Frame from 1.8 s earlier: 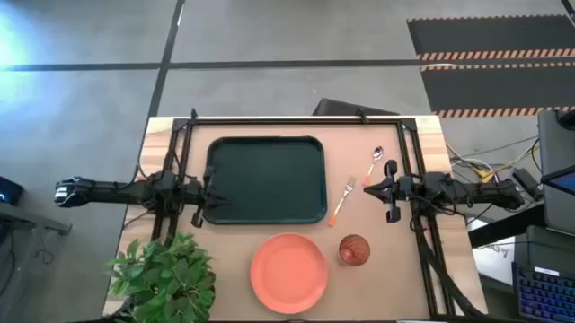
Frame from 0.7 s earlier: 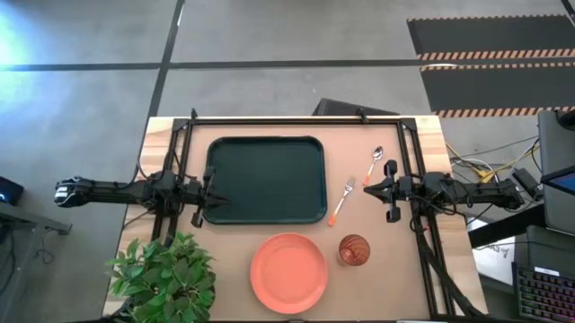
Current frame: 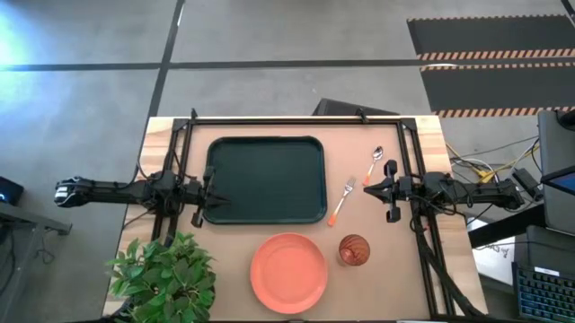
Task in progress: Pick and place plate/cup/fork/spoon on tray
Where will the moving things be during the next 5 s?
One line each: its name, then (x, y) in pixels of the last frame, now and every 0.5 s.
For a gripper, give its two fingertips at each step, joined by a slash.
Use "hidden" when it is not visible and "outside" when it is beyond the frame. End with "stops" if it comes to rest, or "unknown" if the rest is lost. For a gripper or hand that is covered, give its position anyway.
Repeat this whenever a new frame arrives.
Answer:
robot's left gripper: (231, 202)/(231, 202) (231, 202)/(231, 202) (231, 202)/(231, 202) (228, 198)/(228, 198) (187, 177)/(187, 177) (188, 178)/(188, 178) (189, 162)/(189, 162) (196, 155)/(196, 155) (185, 151)/(185, 151) stops
robot's right gripper: (363, 191)/(363, 191) (366, 180)/(366, 180) (371, 171)/(371, 171) (372, 168)/(372, 168) (376, 163)/(376, 163) (377, 158)/(377, 158) (370, 159)/(374, 157) (365, 174)/(372, 173) (368, 168)/(375, 167) (368, 169)/(374, 170) (364, 165)/(370, 167)

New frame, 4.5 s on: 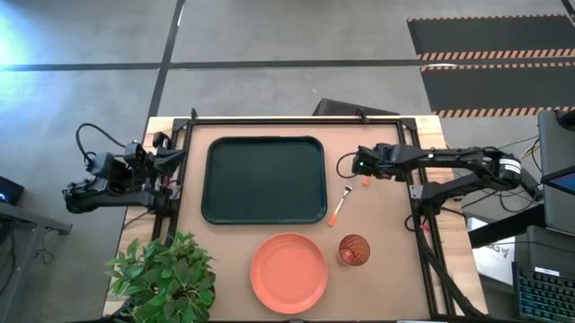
spoon with orange handle: (373, 166) (370, 164) (368, 161) (361, 161) (337, 166) (316, 172) (311, 182) (307, 188) stops
robot's right gripper: (368, 169)/(374, 170) (364, 165)/(370, 167) (363, 164)/(366, 165) (366, 162)/(366, 162) (344, 144)/(344, 144) (310, 178)/(310, 178) (309, 186)/(309, 186) (310, 189)/(310, 189) (309, 190)/(310, 190) (310, 188)/(313, 187) (330, 191)/(337, 191)

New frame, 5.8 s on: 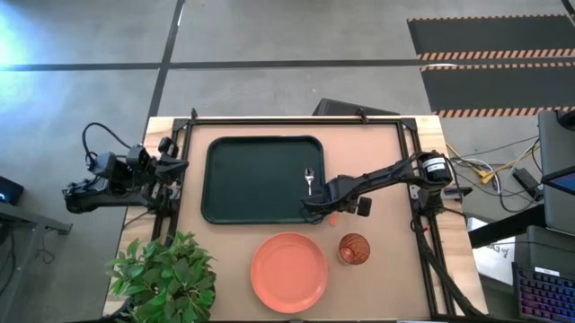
fork with orange handle: (341, 201) (341, 201) (341, 200) (336, 189) (317, 180) (299, 188) stops
robot's right gripper: (338, 203)/(346, 205) (336, 202)/(342, 205) (341, 201)/(341, 201) (339, 185)/(339, 185) (309, 182)/(309, 182) (297, 193)/(297, 193) (300, 187)/(300, 187) (301, 187)/(301, 187) (300, 189)/(300, 189) (299, 189)/(301, 189) (289, 181)/(292, 181)

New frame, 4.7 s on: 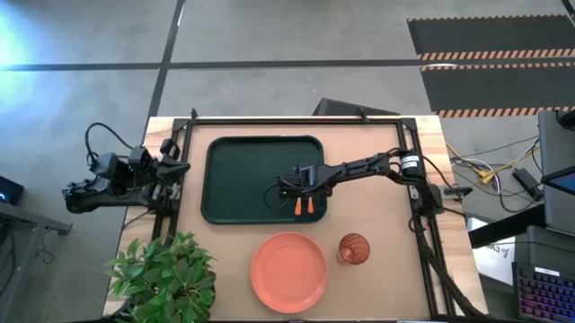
translucent red cup: (353, 250) (353, 250) (353, 250) (353, 250) (353, 250) (351, 246) (343, 236) (314, 207) (284, 178) (275, 161) (294, 161)
robot's left gripper: (190, 166)/(190, 166) (190, 165)/(190, 165) (190, 162)/(190, 162) (190, 162)/(190, 162) (190, 162)/(190, 162) (190, 162)/(190, 162) (190, 161)/(190, 161) (191, 157)/(191, 157) (191, 152)/(191, 152) stops
robot's right gripper: (299, 189)/(301, 189) (285, 176)/(288, 175) (320, 204)/(324, 203) (345, 240)/(353, 237) (359, 247)/(366, 242) (364, 242)/(370, 237) (350, 220)/(350, 220) (320, 147)/(320, 147) (274, 137)/(274, 137) (300, 142)/(300, 142) (303, 149)/(303, 149)

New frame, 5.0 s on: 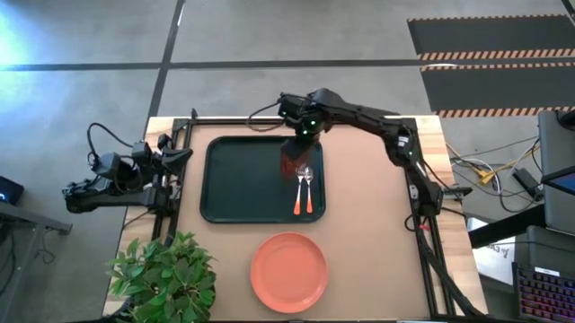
translucent red cup: (294, 161) (290, 164) (287, 167) (285, 169) (285, 169) (285, 169) (285, 169) (280, 169) (272, 169) (250, 156) (228, 144)
robot's left gripper: (193, 151)/(193, 151) (195, 152)/(195, 152) (194, 152)/(194, 152) (200, 153)/(200, 153) (251, 163)/(252, 167) (280, 143)/(282, 153) (274, 144)/(277, 152) (278, 149)/(281, 157) (275, 153)/(275, 153) (236, 133)/(236, 133) (222, 132)/(222, 132)
robot's right gripper: (303, 149)/(303, 149) (298, 155)/(298, 155) (295, 156)/(296, 155) (289, 150)/(292, 148) (302, 130)/(304, 127) (325, 124)/(326, 121) (332, 125)/(333, 121) stops

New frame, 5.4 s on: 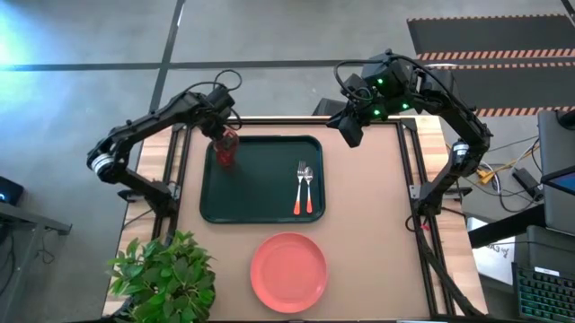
coral plate: (288, 273) (288, 273) (288, 273) (288, 273) (288, 273) (288, 273) (288, 273) (285, 276) (275, 275) (262, 221) (255, 182)
robot's left gripper: (219, 135)/(219, 135) (218, 132)/(220, 134) (220, 129)/(223, 131) (225, 121)/(228, 124) (222, 128)/(224, 132) (215, 136)/(217, 140) stops
robot's right gripper: (331, 124)/(332, 120) (331, 125)/(332, 121) (331, 125)/(332, 121) (334, 131)/(335, 127) (320, 182)/(321, 178) (315, 226)/(318, 222) (314, 248)/(321, 241) (305, 255)/(310, 249) (299, 250)/(299, 250) (289, 187)/(289, 187) (277, 157)/(277, 157)

